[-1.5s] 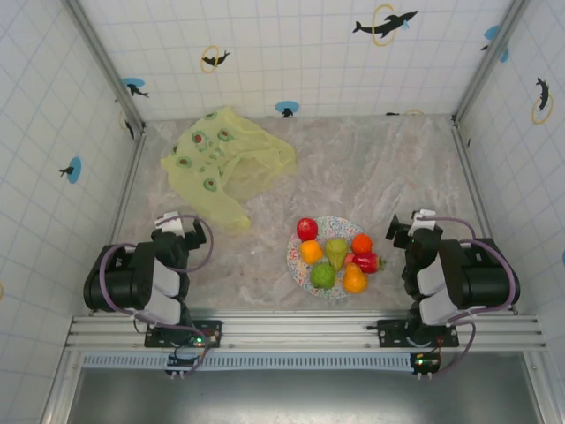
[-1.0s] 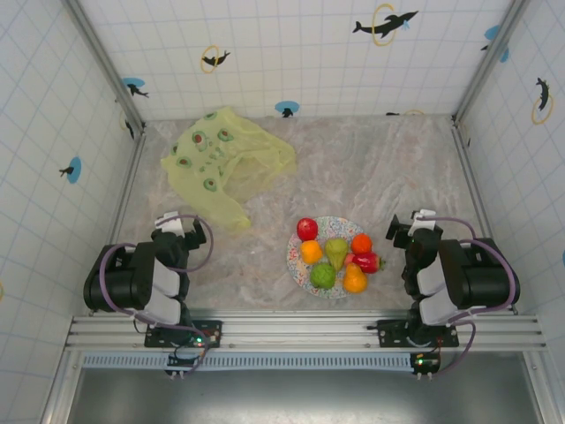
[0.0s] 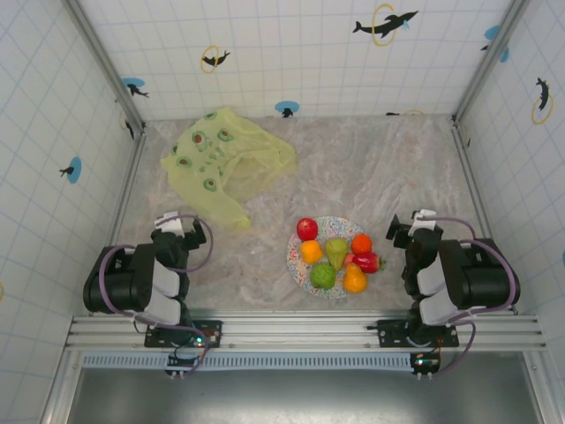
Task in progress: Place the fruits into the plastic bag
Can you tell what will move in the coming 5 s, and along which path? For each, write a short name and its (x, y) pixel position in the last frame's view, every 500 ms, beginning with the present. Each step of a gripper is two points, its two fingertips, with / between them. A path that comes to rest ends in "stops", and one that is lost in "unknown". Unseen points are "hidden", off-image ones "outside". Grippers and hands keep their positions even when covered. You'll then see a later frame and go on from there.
yellow-green plastic bag: (225, 164) (225, 164) (225, 164) (225, 164) (225, 164) (228, 168) (232, 173) (234, 175) (235, 175) (246, 173) (251, 175)
robot's left gripper: (167, 223)/(196, 217) (156, 208)/(179, 191) (197, 194)/(221, 181) (228, 231)/(257, 221) (231, 219)/(249, 213) (245, 213)/(245, 213) (245, 217)/(245, 217) (246, 225)/(246, 225) (229, 242)/(233, 242) (208, 221)/(237, 219) (209, 176)/(244, 186)
robot's right gripper: (396, 215)/(427, 221) (427, 188)/(457, 205) (389, 154)/(419, 163) (345, 177)/(375, 177) (338, 182)/(366, 181) (323, 192)/(346, 180) (286, 189)/(304, 169) (287, 191)/(293, 185) (297, 161)/(297, 161) (294, 167)/(294, 167) (299, 163)/(300, 163)

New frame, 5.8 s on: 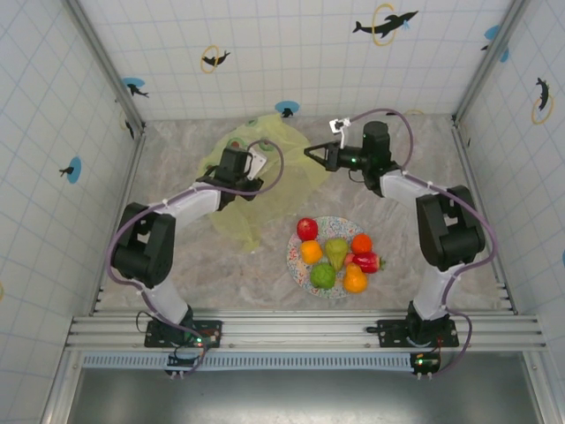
yellow-green plastic bag: (260, 178) (253, 178) (250, 184) (249, 191) (248, 193) (243, 193) (244, 193) (242, 193) (238, 195) stops
red apple: (306, 229) (306, 229) (306, 229) (306, 229) (306, 229) (306, 229) (306, 229) (306, 229) (308, 226) (312, 218) (316, 210)
robot's left gripper: (244, 173)/(259, 183) (248, 159)/(248, 159) (248, 159)/(248, 159) (240, 164)/(240, 164) (241, 162)/(241, 162) (239, 168)/(239, 168) (246, 165)/(246, 165) (238, 164)/(238, 164) stops
robot's right gripper: (305, 150)/(305, 150) (311, 144)/(313, 144) (315, 154)/(329, 151) (306, 206)/(329, 194) (298, 205)/(321, 188) (289, 166)/(290, 166) (281, 161)/(284, 160) (292, 187)/(313, 179) (301, 215)/(325, 204) (295, 233)/(318, 220) (298, 228)/(314, 219)

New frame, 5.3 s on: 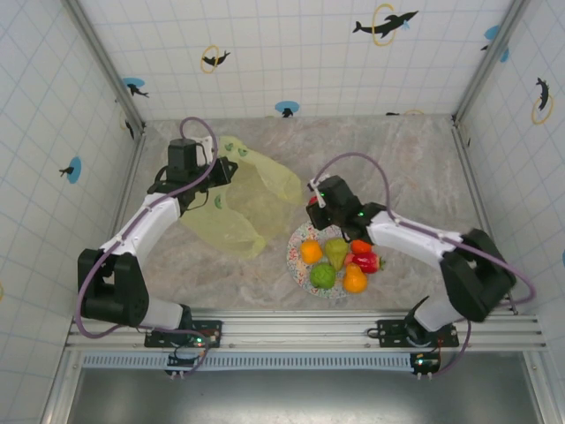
yellow-green plastic bag: (239, 197) (244, 195) (248, 192) (251, 193) (251, 195) (248, 196) stops
red apple: (318, 206) (304, 199) (290, 193) (273, 189) (250, 196) (228, 205) (218, 203) stops
small yellow-orange fruit: (311, 252) (311, 252) (311, 252) (311, 252) (311, 252) (311, 252) (311, 252) (311, 252) (311, 252) (304, 243) (296, 232)
robot's left gripper: (236, 166)/(236, 166) (238, 168)/(238, 168) (243, 166)/(243, 166) (251, 170)/(251, 170) (256, 171)/(256, 171) (252, 171)/(252, 171) stops
robot's right gripper: (307, 211)/(324, 202) (273, 240)/(283, 225) (259, 213)/(270, 200) (267, 191)/(282, 186) (241, 186)/(258, 187) (253, 193)/(271, 191) (278, 211)/(298, 200) (297, 240)/(319, 223) (297, 258)/(316, 240) (301, 257)/(314, 242) (299, 234)/(312, 224)

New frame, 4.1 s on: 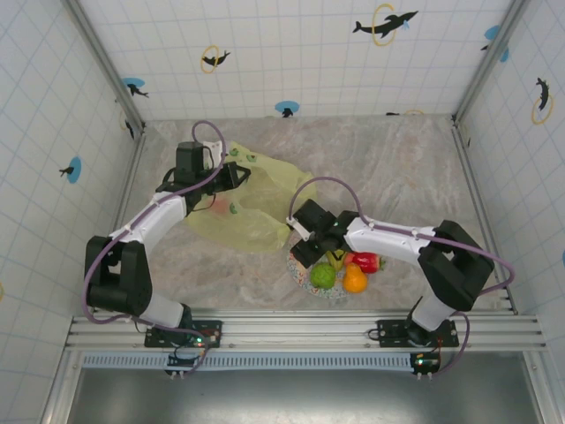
small yellow-orange fruit: (311, 252) (303, 241) (294, 230) (286, 220) (274, 214) (263, 207) (254, 203) (254, 206) (251, 200) stops
robot's right gripper: (297, 257)/(315, 240) (301, 256)/(314, 243) (299, 226)/(312, 218) (274, 222)/(286, 215) (255, 202)/(268, 199) (242, 177)/(260, 181) (254, 193)/(272, 194) (261, 214)/(279, 207) (248, 206)/(256, 203) (258, 211)/(268, 207) (282, 218)/(297, 208)

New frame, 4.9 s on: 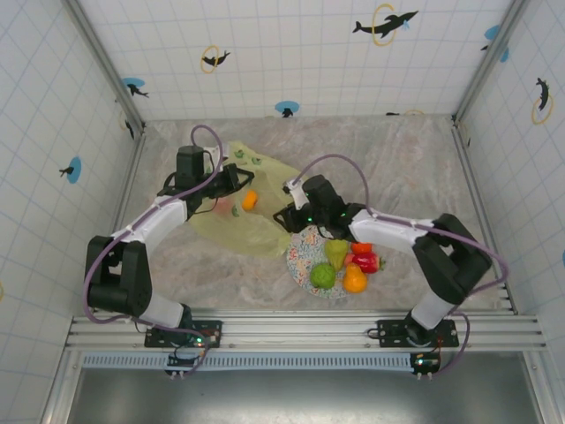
bumpy round green fruit: (322, 276) (322, 276) (322, 276) (322, 276) (320, 271) (315, 244) (292, 222) (265, 210) (257, 202) (255, 192) (254, 194)
robot's right gripper: (274, 216)/(288, 207) (299, 255)/(317, 232) (307, 280)/(323, 253) (313, 293)/(327, 266) (317, 289)/(326, 271) (310, 262)/(321, 246) (285, 232)/(299, 222) (254, 221)/(267, 212) (245, 205)/(260, 199) (241, 191)/(256, 189) (241, 199)/(264, 196)

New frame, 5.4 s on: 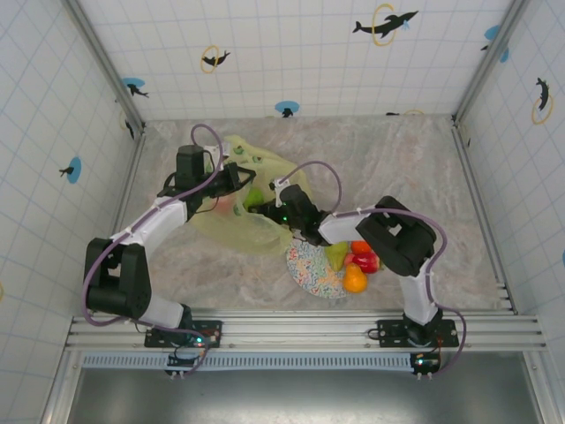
green pear: (335, 253) (335, 253) (335, 253) (335, 253) (335, 253) (335, 253) (320, 261) (320, 261) (320, 261) (303, 237) (276, 221)
robot's right gripper: (250, 208)/(273, 201) (250, 202)/(260, 199) (252, 208)/(265, 204) (279, 220)/(296, 210) (318, 241)/(343, 227) (323, 251)/(348, 238) (304, 262)/(325, 247) (304, 264)/(324, 249) (310, 265)/(325, 253) (297, 237)/(312, 228) (267, 224)/(279, 213)

